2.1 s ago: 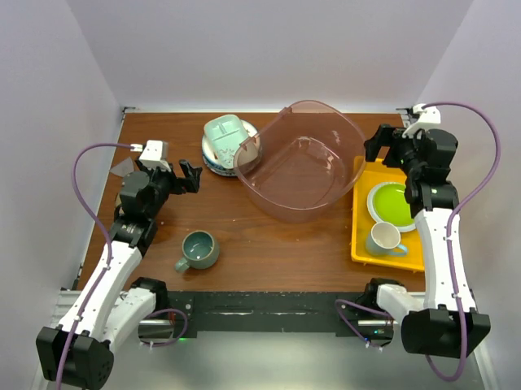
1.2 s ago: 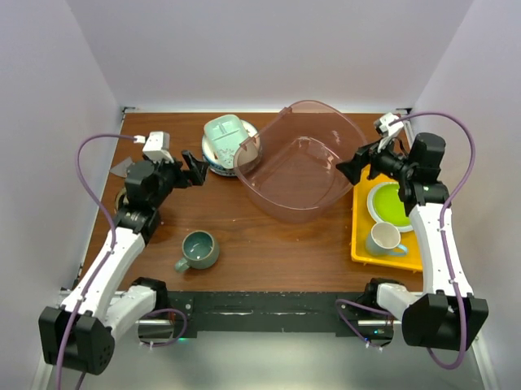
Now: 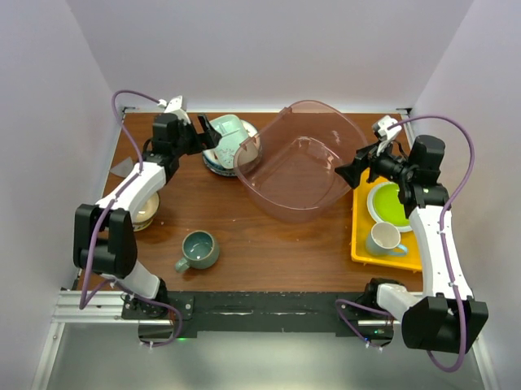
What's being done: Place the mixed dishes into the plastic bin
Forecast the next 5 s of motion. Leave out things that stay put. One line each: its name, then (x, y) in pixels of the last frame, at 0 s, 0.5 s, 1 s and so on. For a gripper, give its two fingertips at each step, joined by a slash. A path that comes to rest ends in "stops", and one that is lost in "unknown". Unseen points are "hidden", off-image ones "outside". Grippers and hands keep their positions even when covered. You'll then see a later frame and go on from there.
mint green divided dish: (230, 141) (230, 141) (230, 141) (230, 141) (230, 141) (230, 141) (227, 139) (217, 135) (212, 127) (212, 123) (228, 128)
robot's left gripper: (197, 141)/(220, 136) (202, 140)/(224, 135) (204, 139)/(226, 133) (206, 139)/(225, 133) (208, 142)/(220, 138) (211, 147)/(218, 145) (214, 141)/(214, 140) (198, 132)/(199, 132) (187, 123)/(188, 123) (190, 119)/(190, 119) (213, 124)/(214, 124)

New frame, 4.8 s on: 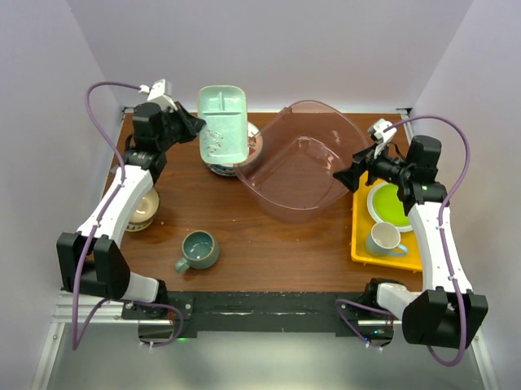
mint green divided dish: (223, 125) (238, 133) (254, 141) (265, 144) (275, 147) (304, 149) (312, 168) (315, 174) stops
robot's left gripper: (203, 121)/(204, 121) (222, 127)/(223, 127) (235, 134)/(236, 134) (243, 137)/(244, 137) (256, 140)/(256, 140) (292, 137)/(292, 137) (301, 156)/(302, 156) (306, 158)/(315, 161) (294, 134)/(315, 142) (221, 110)/(249, 119) (193, 143)/(222, 150)
robot's right gripper: (334, 173)/(353, 156) (334, 173)/(353, 156) (335, 173)/(354, 156) (336, 172)/(355, 155) (341, 167)/(363, 152) (343, 165)/(367, 151) (345, 165)/(369, 151) (345, 165)/(368, 152) (343, 166)/(366, 152) (339, 171)/(359, 154) (336, 176)/(354, 157)

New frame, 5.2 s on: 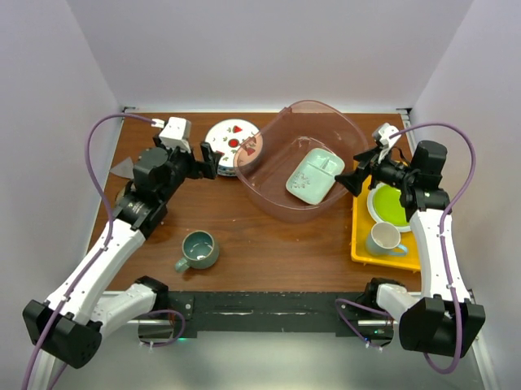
robot's left gripper: (190, 147)/(219, 153) (174, 152)/(201, 149) (175, 147)/(199, 140) (192, 142)/(205, 138) (198, 148)/(209, 144) (205, 149)/(210, 148) (203, 147)/(205, 146) stops

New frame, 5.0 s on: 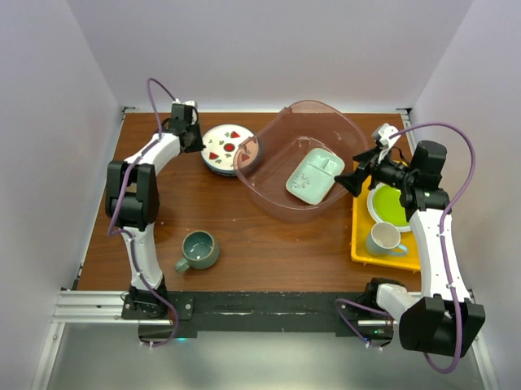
robot's left gripper: (199, 148)/(201, 148) (199, 144)/(199, 144) (198, 143)/(198, 142) (192, 141)/(193, 141) (192, 145)/(193, 145) (194, 150)/(194, 150) (194, 151)/(195, 151) (196, 153)/(197, 152) (196, 154)/(204, 150) (198, 159)/(205, 154) (201, 156)/(202, 155)
robot's right gripper: (335, 177)/(353, 158) (335, 177)/(353, 158) (335, 177)/(353, 158) (335, 177)/(352, 158) (330, 183)/(345, 163) (327, 187)/(341, 166) stops

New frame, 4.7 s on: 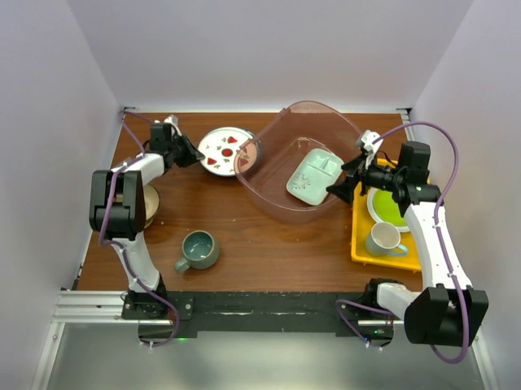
white watermelon-pattern plate: (226, 152) (224, 147) (222, 142) (217, 134) (210, 119) (208, 108) (212, 101) (238, 113) (256, 130) (264, 136) (273, 143)
robot's left gripper: (201, 158)/(203, 156) (199, 153)/(201, 152) (200, 147)/(202, 146) (191, 135)/(192, 133) (180, 120)/(181, 119) (177, 112)/(178, 110) (177, 104)/(177, 102) (213, 114)/(213, 113) (224, 130)/(225, 129) (231, 135)/(232, 134) (240, 139)/(241, 138)
robot's right gripper: (327, 188)/(341, 167) (327, 188)/(341, 167) (327, 188)/(341, 167) (327, 188)/(341, 167) (327, 188)/(341, 167) (327, 188)/(341, 167) (326, 185)/(341, 164) (313, 160)/(328, 142) (318, 150)/(338, 143) (313, 152)/(331, 152) (300, 153)/(317, 155)

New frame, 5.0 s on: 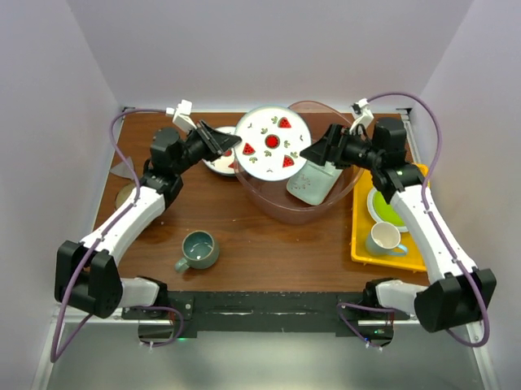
white watermelon-pattern plate: (272, 143) (289, 139) (306, 134) (309, 156) (312, 163) (314, 167) stops
robot's left gripper: (239, 138)/(240, 138) (242, 139)/(243, 139) (201, 130)/(219, 129) (178, 153)/(203, 155) (176, 153)/(203, 156) (176, 153)/(202, 155) (176, 153)/(202, 155) (175, 155)/(202, 157) (172, 155)/(200, 156) (172, 156)/(200, 157) (177, 159)/(203, 159)
robot's right gripper: (301, 153)/(319, 154) (300, 145)/(301, 146) (327, 137)/(328, 137) (327, 150)/(329, 149) (331, 156)/(335, 154) (332, 162)/(341, 158) (331, 161)/(345, 154) (333, 145)/(354, 134) (332, 153)/(354, 140) (330, 169)/(350, 153) (330, 172)/(347, 154)

